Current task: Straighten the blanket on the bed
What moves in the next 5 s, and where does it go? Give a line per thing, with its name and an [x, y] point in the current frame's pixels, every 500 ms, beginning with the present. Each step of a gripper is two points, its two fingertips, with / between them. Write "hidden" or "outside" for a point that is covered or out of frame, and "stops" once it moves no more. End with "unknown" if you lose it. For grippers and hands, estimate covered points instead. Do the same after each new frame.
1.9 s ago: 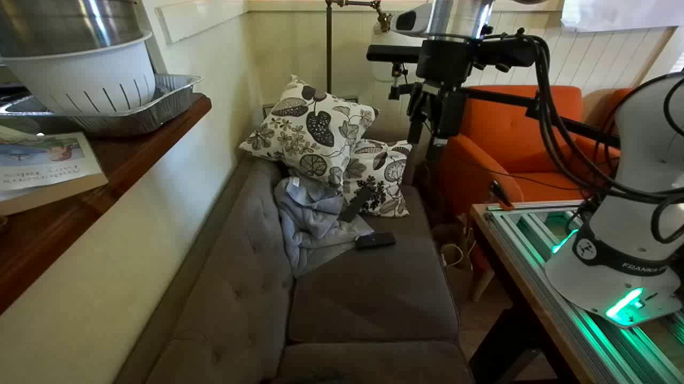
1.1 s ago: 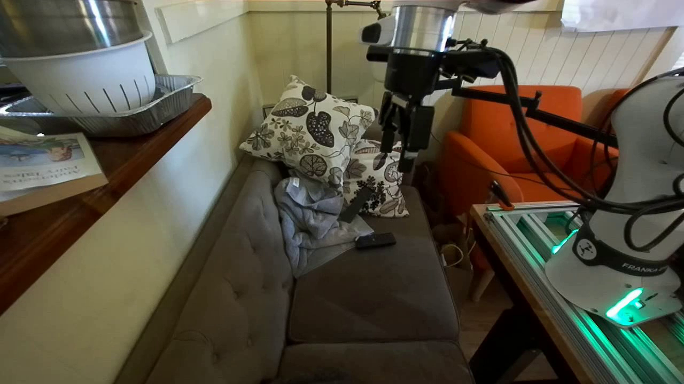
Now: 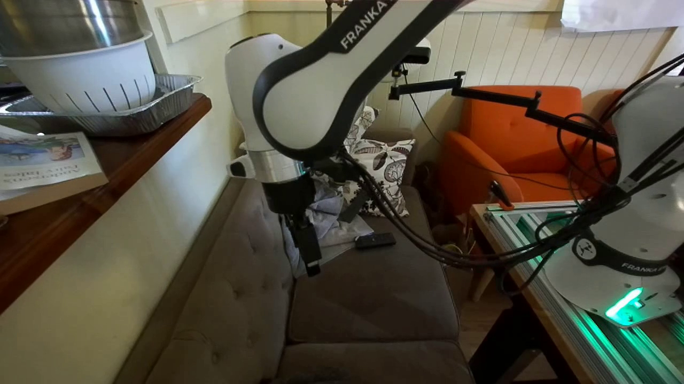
dark grey blanket: hidden hidden hidden hidden hidden hidden hidden hidden [286, 365] [286, 355] [285, 340]
gripper: [301, 244]/[313, 270] [297, 260]/[308, 288] [285, 312]/[289, 345] [287, 331]/[289, 366] [294, 337]/[297, 372] [301, 359]/outside [305, 380]/outside outside [271, 351]/[271, 353] [272, 308]/[271, 309] [278, 286]/[277, 287]

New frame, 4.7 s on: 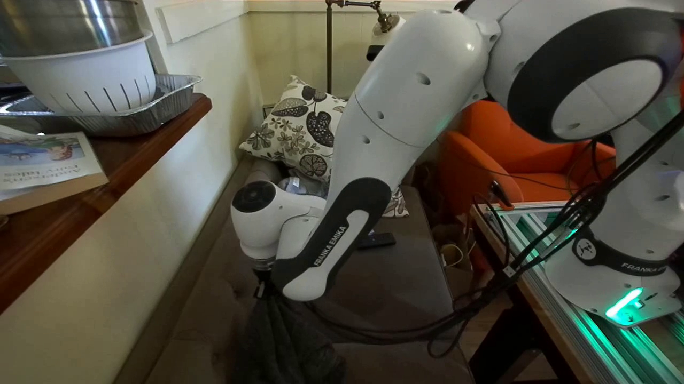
dark grey blanket: [286, 348] [285, 334] [283, 319] [274, 293] [273, 289] [271, 282] [272, 275] [275, 277] [279, 282] [284, 288] [296, 298]
gripper: [275, 287]/[274, 289] [278, 284]/[277, 285] [255, 219]/[254, 220] [238, 160]/[237, 161] [239, 161]/[238, 162] [228, 144]/[227, 145] [219, 117]/[218, 117] [215, 129]/[214, 129] [195, 156]/[193, 156] [203, 174]/[196, 174] [232, 162]/[210, 168]

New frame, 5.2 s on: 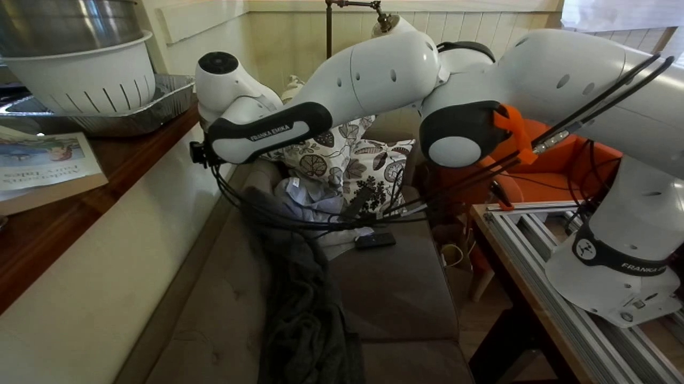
gripper: [235, 158]/[206, 165] [241, 156]/[212, 167] [250, 157]/[223, 170] [240, 151]/[215, 163] [251, 180]/[232, 188] [262, 179]/[245, 190] [301, 209]/[290, 221] [334, 224]/[323, 238] [351, 234]/[336, 249] [366, 229]/[349, 244] [360, 217]/[342, 233]

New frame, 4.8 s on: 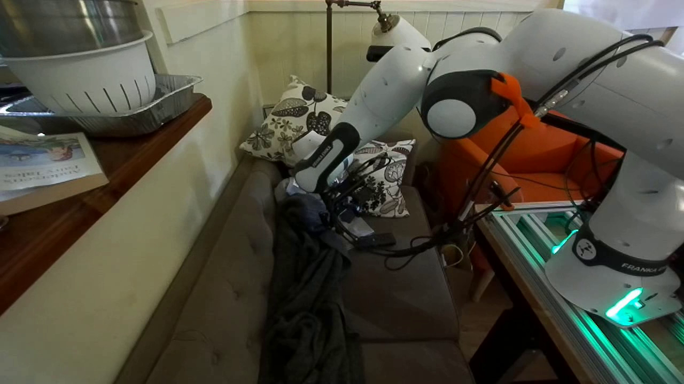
dark grey blanket: [310, 301] [310, 301] [310, 301] [310, 301] [310, 301] [310, 301] [310, 301] [309, 299] [305, 289] [302, 277] [293, 259]
gripper: [358, 216]/[340, 232] [356, 217]/[337, 232] [341, 222]/[321, 236] [345, 227]/[325, 241] [340, 229]/[320, 242] [340, 233]/[327, 243] [340, 239]/[337, 241] [334, 229]/[333, 230] [289, 177]/[288, 178] [267, 150]/[265, 150] [244, 115]/[243, 116]

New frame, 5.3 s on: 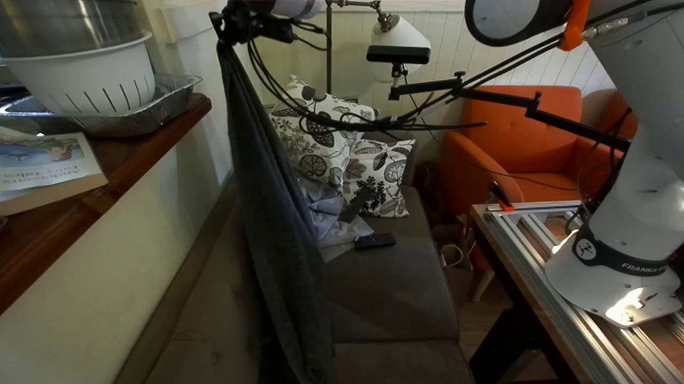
dark grey blanket: [281, 231] [280, 240] [278, 248] [278, 254] [278, 258] [278, 260] [278, 263] [280, 267] stops
gripper: [224, 49]/[223, 48] outside [216, 89]/[215, 89] [221, 106]/[220, 106] [217, 121]/[215, 121] [218, 130]/[217, 130] [215, 143]/[214, 142] [225, 150]/[213, 149] [239, 147]/[214, 146] [266, 148]/[242, 149] [270, 125]/[249, 131]

